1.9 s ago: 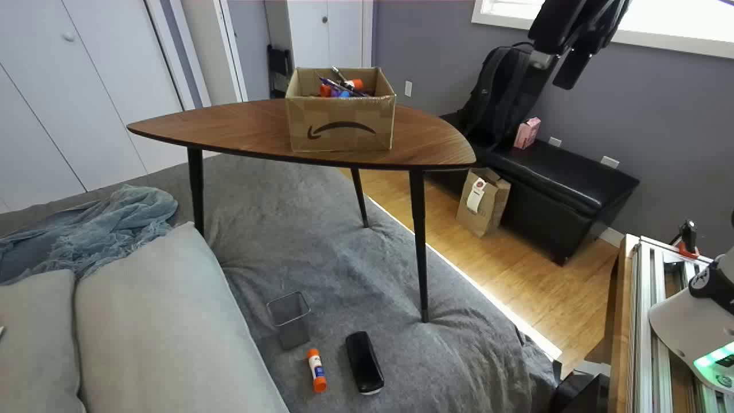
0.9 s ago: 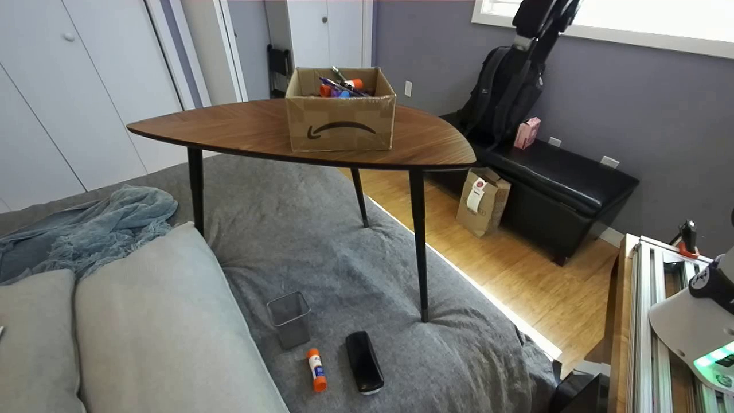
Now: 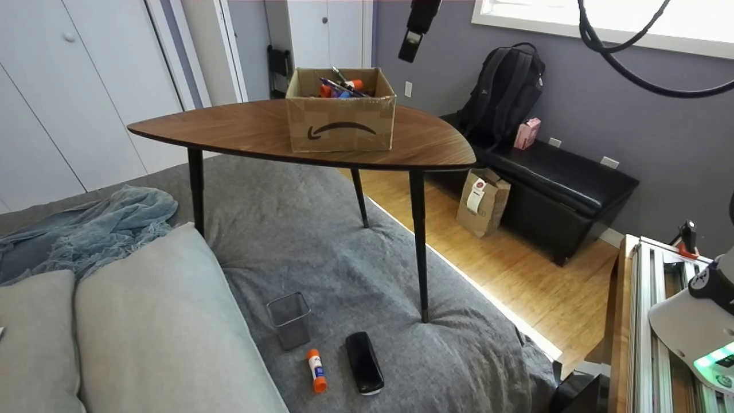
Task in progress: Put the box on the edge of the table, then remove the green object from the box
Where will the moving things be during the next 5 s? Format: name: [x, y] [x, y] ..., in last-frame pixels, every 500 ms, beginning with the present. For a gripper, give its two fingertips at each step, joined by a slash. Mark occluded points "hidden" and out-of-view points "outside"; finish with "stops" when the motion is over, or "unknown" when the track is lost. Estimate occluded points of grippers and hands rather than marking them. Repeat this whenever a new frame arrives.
cardboard box: [341, 109] [341, 109] [341, 109] [341, 109] [341, 109] [341, 109] [341, 109] [341, 108] [370, 110] [412, 113] [445, 117]
gripper: [410, 41]/[405, 57] [411, 38]/[406, 55] [382, 45]/[381, 60] [365, 75]/[369, 88] [359, 90]/[364, 104] [349, 103]/[351, 112] [344, 114]/[344, 117] [344, 118]/[344, 120] [356, 108]/[355, 110] [387, 106]/[386, 108] [408, 118]/[405, 119]

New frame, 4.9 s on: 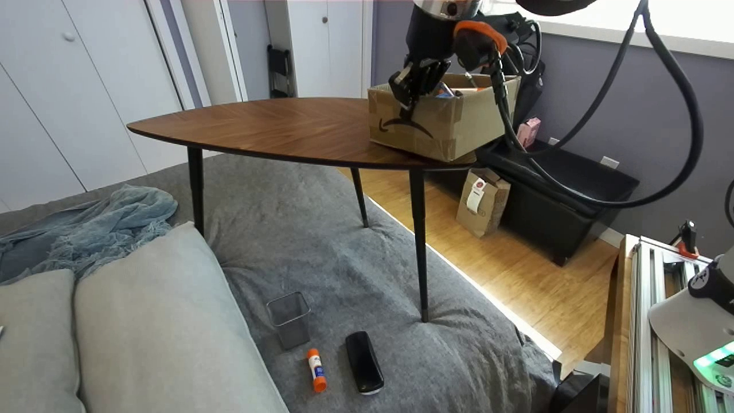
gripper: [406, 115]/[404, 116] [407, 118]/[405, 119] [412, 117]/[409, 118] [405, 87]/[387, 97] [416, 73]/[381, 88] [487, 59]/[444, 72] [497, 60]/[453, 74] [488, 69]/[446, 81] [482, 91]/[440, 99] [468, 103]/[432, 108] [452, 106]/[437, 108]

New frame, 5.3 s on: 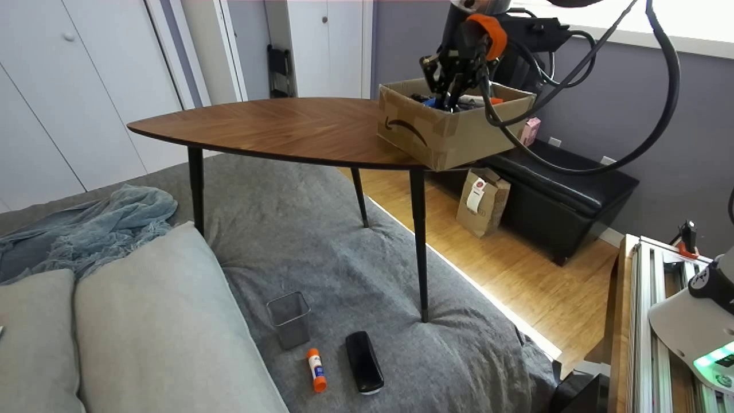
translucent green object: hidden [444, 100] [469, 50] [454, 12] [455, 13] [385, 26] [315, 38] [295, 57] [281, 77] [268, 97] [271, 107]
gripper: [449, 105]/[438, 106] [452, 86]/[440, 87] [478, 30]/[465, 32] outside outside [404, 9]/[392, 8] [326, 28]/[314, 22] [294, 58]/[284, 50] [283, 76]/[273, 68] [282, 90]/[272, 82] [276, 108]/[267, 100]

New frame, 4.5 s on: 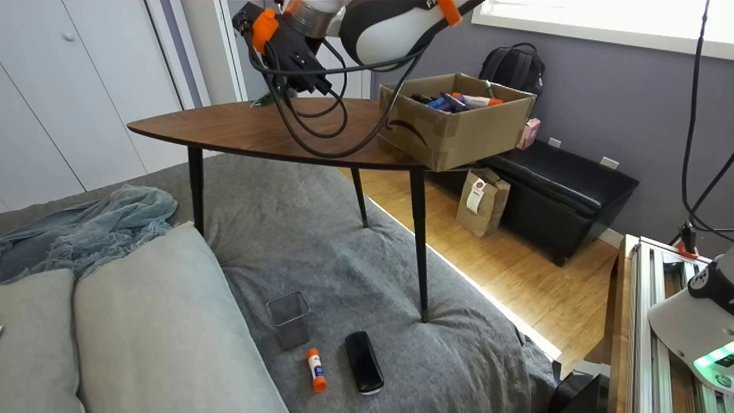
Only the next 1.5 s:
translucent green object: [267, 99] [271, 107] [275, 116] [279, 124]
gripper: [282, 92]/[272, 84] [275, 108]/[266, 100] [276, 107]/[250, 84] [270, 86]/[228, 52]

